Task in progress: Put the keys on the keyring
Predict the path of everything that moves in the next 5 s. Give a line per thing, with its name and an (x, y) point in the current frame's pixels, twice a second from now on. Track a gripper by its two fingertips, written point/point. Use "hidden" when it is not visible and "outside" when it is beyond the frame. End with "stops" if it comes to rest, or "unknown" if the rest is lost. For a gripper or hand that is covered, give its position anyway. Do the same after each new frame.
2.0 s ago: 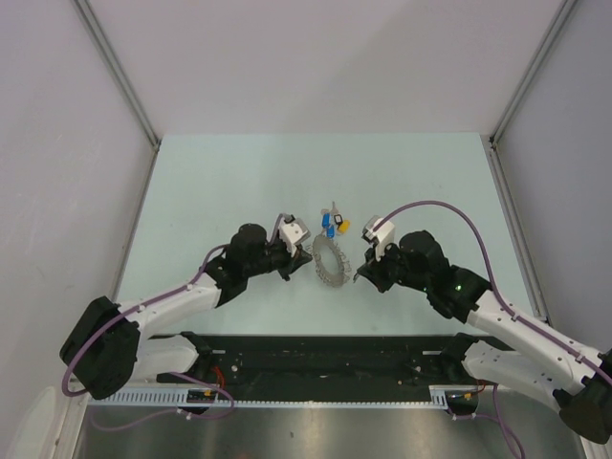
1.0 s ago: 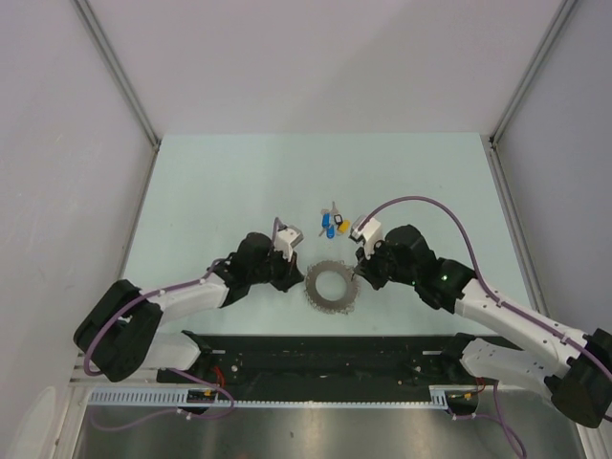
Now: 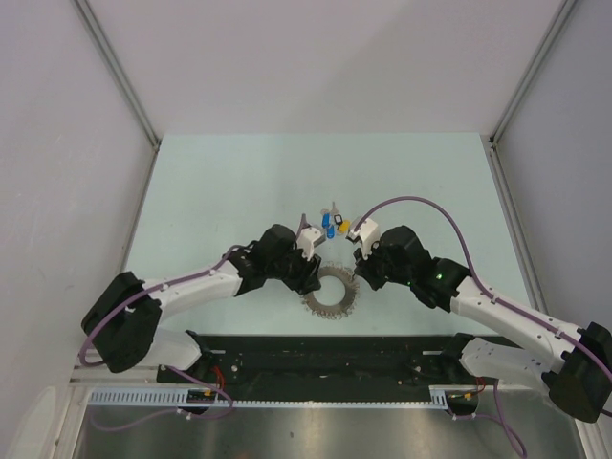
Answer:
black-headed key: (356, 273) (356, 273) (356, 273) (356, 273) (357, 273) (368, 275) (377, 284) (380, 285) (379, 273) (379, 273) hidden
robot's left gripper: (311, 279)/(320, 286) (308, 286)/(319, 296) (300, 291)/(313, 301) (297, 273)/(302, 277) (297, 283)/(300, 288) (290, 278)/(297, 285) (254, 238)/(278, 253) (237, 233)/(267, 247) (234, 232)/(265, 246) (241, 237)/(271, 250) (238, 243)/(267, 255)
robot's right gripper: (356, 270)/(356, 270) (356, 269)/(356, 269) (357, 269)/(357, 269) (357, 268)/(357, 268) (357, 268)/(357, 268) (368, 264)/(368, 264) (381, 299)/(381, 299) (379, 271)/(379, 271) (373, 261)/(377, 260) (352, 254)/(364, 248) (307, 290)/(312, 284)

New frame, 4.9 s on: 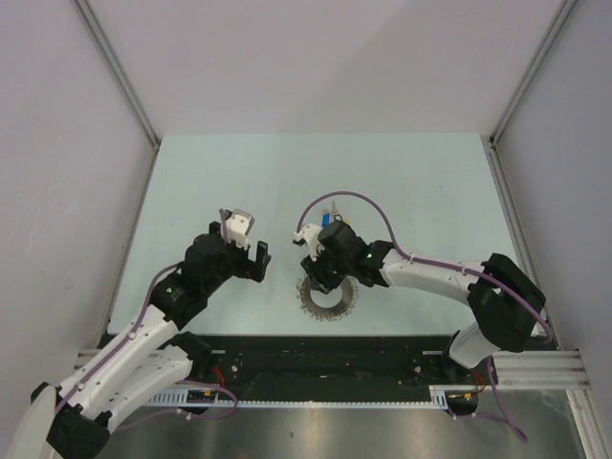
metal disc with keyrings: (327, 292) (327, 292) (327, 292) (325, 288) (316, 283) (307, 285) (311, 288) (311, 294) (310, 301) (311, 295) (313, 290)
robot's left gripper: (240, 243)/(269, 255) (233, 241)/(263, 252) (233, 241)/(263, 252) (236, 241)/(265, 253) (269, 240)/(288, 267) (302, 264)/(303, 278) (307, 270)/(307, 276) (310, 278)/(310, 283) (312, 286)/(312, 286) (312, 284)/(312, 284) (314, 275)/(314, 275)
robot's right gripper: (312, 285)/(318, 278) (298, 301)/(301, 295) (300, 297)/(301, 295) (304, 292)/(304, 292) (314, 266)/(314, 266) (316, 269)/(316, 269) (313, 275)/(313, 275) (311, 280)/(311, 280) (312, 284)/(312, 284) (317, 281)/(319, 275) (322, 277)/(323, 272)

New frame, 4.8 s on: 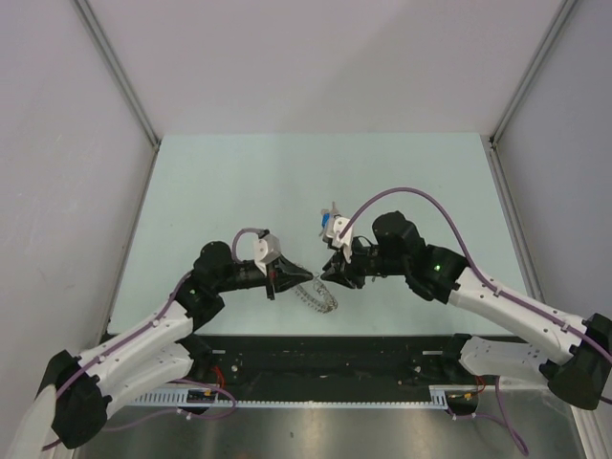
metal disc with keyrings: (313, 290) (314, 290) (314, 290) (320, 291) (320, 292) (316, 294) (319, 297) (315, 296) (303, 283) (296, 273) (298, 274)
robot's left gripper: (313, 277)/(313, 277) (314, 274)/(314, 274) (315, 276)/(315, 276) (315, 273)/(315, 279) (317, 273)/(318, 278) (317, 279)/(318, 283) (318, 284)/(318, 285) (317, 283)/(317, 283) (304, 268)/(304, 268) (291, 258)/(291, 258) (289, 257)/(289, 257)
robot's right gripper: (321, 276)/(323, 269) (320, 277)/(321, 273) (317, 277)/(318, 275) (317, 277)/(317, 277) (319, 278)/(319, 278) (319, 281)/(319, 281) (318, 283)/(318, 283) (319, 286)/(320, 278) (334, 273)/(348, 251) (359, 262)/(380, 256) (367, 264)/(381, 261)

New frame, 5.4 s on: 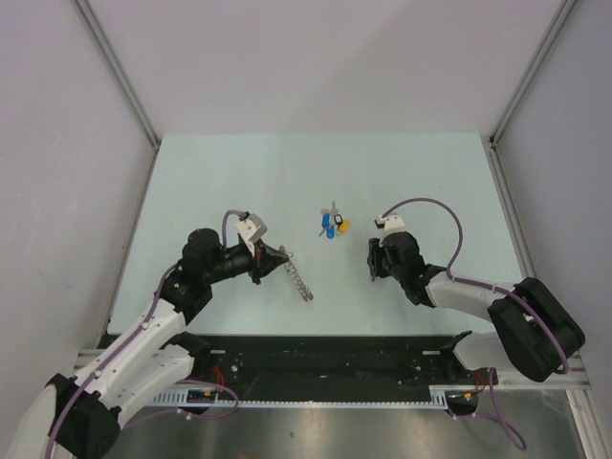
metal disc with keyrings: (295, 274) (290, 272) (291, 275) (292, 273) (293, 273) (304, 274) (312, 269) (311, 271) (311, 273) (312, 275) (314, 277)
black-headed key: (379, 273) (379, 273) (378, 273) (374, 274) (367, 271) (342, 251) (321, 265) stops
robot's left gripper: (288, 257)/(288, 257) (288, 258)/(288, 258) (288, 258)/(288, 258) (288, 258)/(288, 258) (291, 258)/(291, 258) (303, 260)/(303, 260) (309, 254)/(309, 254) (307, 255)/(307, 255) (309, 257)/(309, 257) (311, 261)/(311, 261) (312, 263)/(312, 263)
robot's right gripper: (369, 259)/(378, 257) (370, 259)/(376, 257) (372, 261)/(376, 260) (373, 261)/(374, 261) (369, 259)/(369, 259) (344, 240)/(344, 240) (321, 254)/(321, 254) (319, 260)/(319, 260) stops

